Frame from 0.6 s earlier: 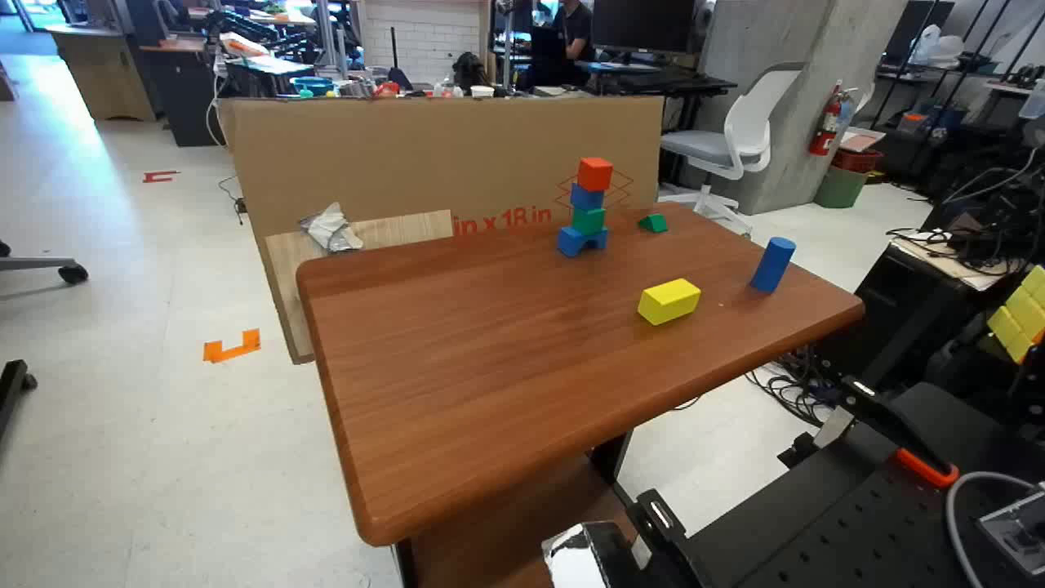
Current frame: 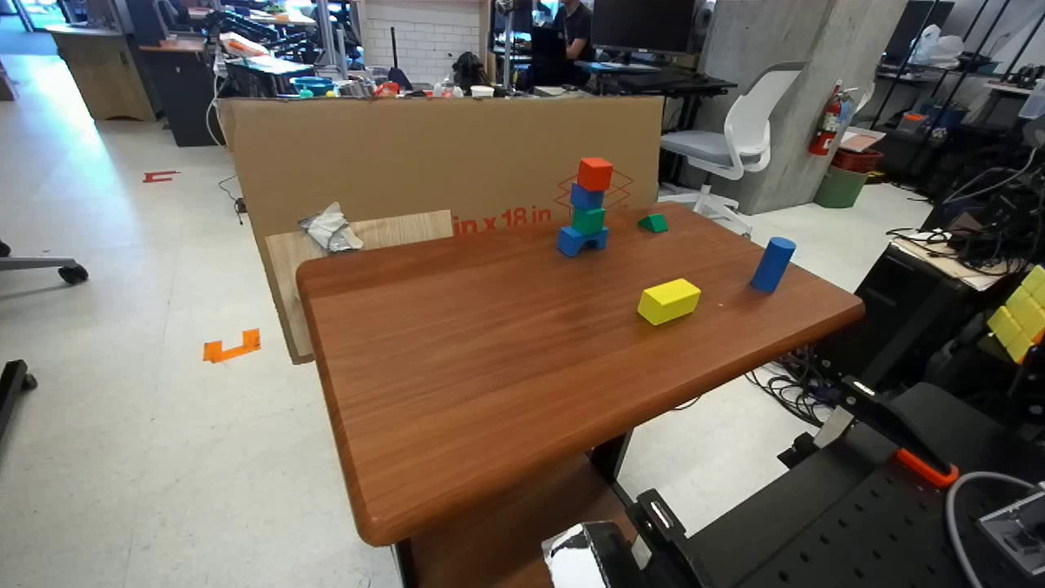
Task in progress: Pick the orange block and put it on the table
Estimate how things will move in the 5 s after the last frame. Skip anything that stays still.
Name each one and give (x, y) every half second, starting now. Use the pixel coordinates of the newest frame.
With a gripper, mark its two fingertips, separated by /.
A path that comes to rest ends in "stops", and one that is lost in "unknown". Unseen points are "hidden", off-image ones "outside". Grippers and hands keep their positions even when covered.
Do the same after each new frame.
orange cube block: (594, 173) (594, 173) (594, 173) (594, 173) (594, 173) (594, 173) (594, 173) (594, 173) (594, 173) (588, 173) (563, 147)
gripper: outside (840, 41)/(745, 22) (770, 123)/(683, 124) (757, 122)/(683, 130) (733, 136)/(668, 143) (687, 147)/(626, 154) (649, 141)/(589, 148) (630, 151)/(571, 159) (611, 165)/(563, 172) (599, 181)/(578, 185) (573, 156)/(551, 158)

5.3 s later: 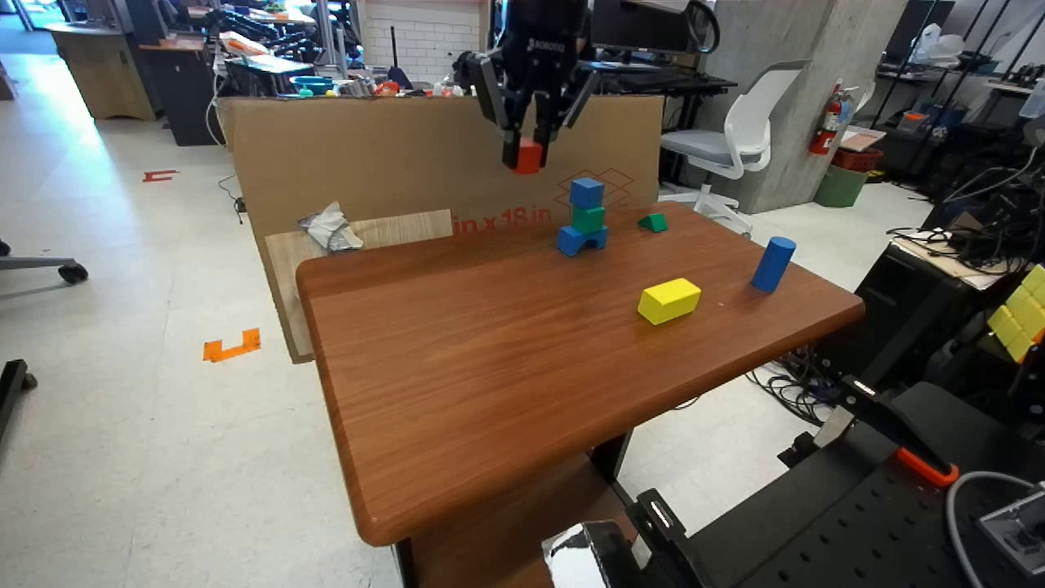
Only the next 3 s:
orange cube block: (524, 155) (488, 233) (506, 291) (519, 308) (532, 324) stops
gripper: (535, 166)/(511, 168) (500, 238)/(474, 244) (519, 292)/(494, 304) (548, 326)/(524, 340) (560, 300)/(514, 323) (584, 121)/(510, 135) (604, 97)/(530, 108)

